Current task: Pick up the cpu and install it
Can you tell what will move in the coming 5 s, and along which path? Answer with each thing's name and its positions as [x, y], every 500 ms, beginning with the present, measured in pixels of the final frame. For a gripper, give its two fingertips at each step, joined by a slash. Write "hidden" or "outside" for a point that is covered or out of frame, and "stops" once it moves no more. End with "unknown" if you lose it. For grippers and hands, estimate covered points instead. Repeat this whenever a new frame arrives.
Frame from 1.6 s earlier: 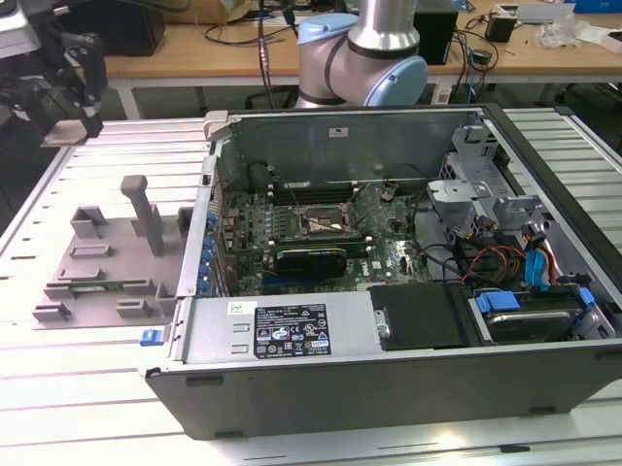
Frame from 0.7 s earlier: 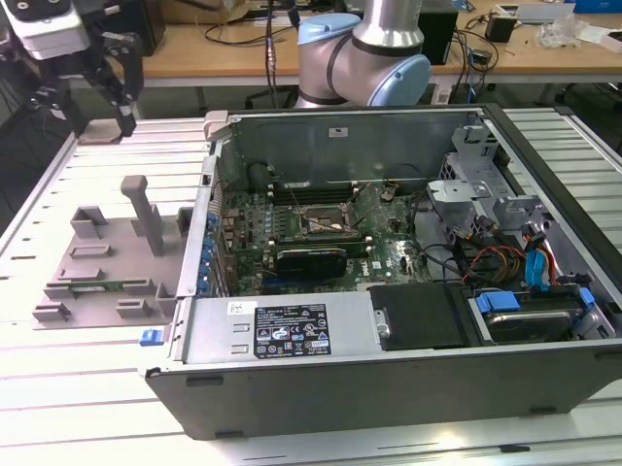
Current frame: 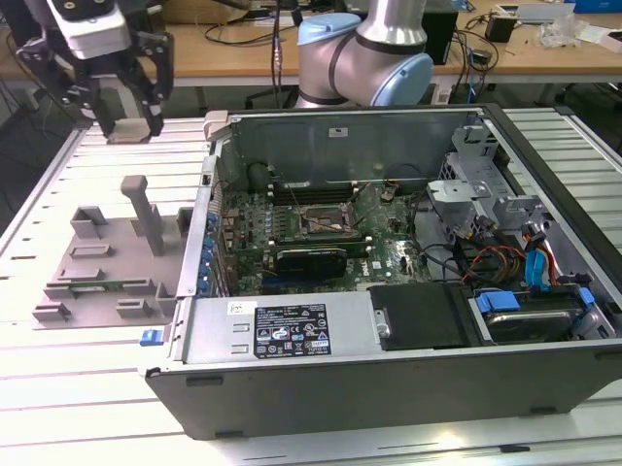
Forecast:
square silver CPU: [129, 130] [148, 129] [167, 129] [186, 129] [205, 128] [221, 127] [240, 127] [261, 126] [279, 125] [293, 128] [304, 133]
gripper: [159, 131]/[118, 132] [180, 130]/[140, 132] [195, 130]/[155, 131] [210, 130]/[170, 131] [228, 130]/[188, 131] [244, 130]/[204, 131] [262, 130]/[223, 131] [284, 130]/[244, 131] [302, 130]/[262, 131] [322, 129]/[283, 130] [325, 135]/[287, 136]

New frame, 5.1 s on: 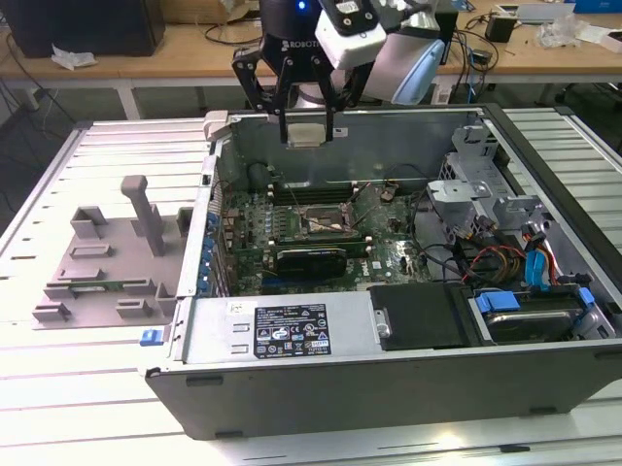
square silver CPU: [306, 135] [309, 141] [311, 147] [314, 155] [320, 165] [325, 171] [328, 175] [328, 177] [328, 179] [327, 187] [329, 192]
gripper: [327, 138]/[288, 139] [329, 145]/[291, 146] [330, 151]/[293, 151] [333, 159]/[297, 160] [339, 169]/[304, 170] [342, 176]/[308, 177] [346, 179]/[313, 180] [346, 181]/[313, 182] [344, 182]/[313, 183] [343, 189]/[312, 190] [344, 195]/[314, 196]

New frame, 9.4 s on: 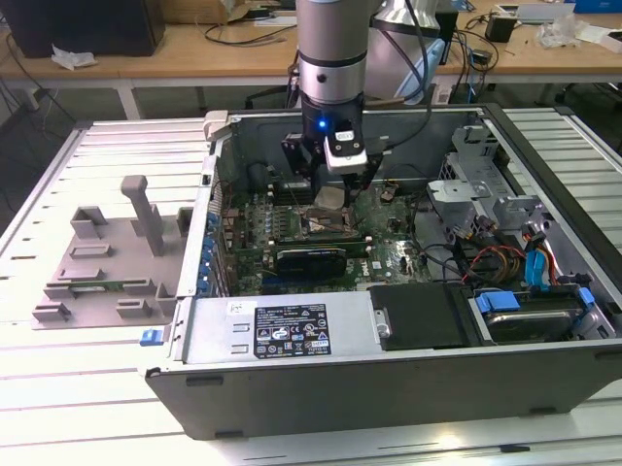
gripper: [346, 205]/[318, 198] [346, 206]/[319, 197] [346, 207]/[320, 197] [345, 208]/[321, 196] [345, 209]/[322, 196] [343, 211]/[324, 196] [342, 212]/[325, 196] [340, 213]/[327, 195] [338, 214]/[328, 196] [336, 218]/[329, 199] [334, 222]/[330, 203]

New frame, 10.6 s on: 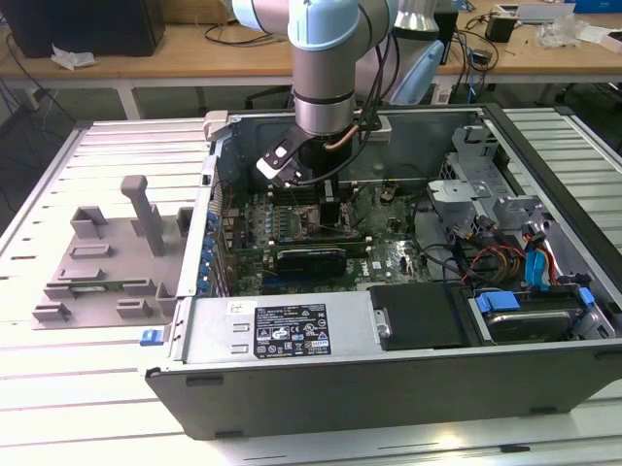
gripper: [327, 233]/[325, 214] [327, 233]/[325, 214] [327, 234]/[325, 212] [328, 230]/[325, 208] [328, 223]/[325, 201] [328, 217]/[325, 195] [328, 216]/[326, 197] [327, 210]/[327, 205] [327, 205]/[327, 204] stops

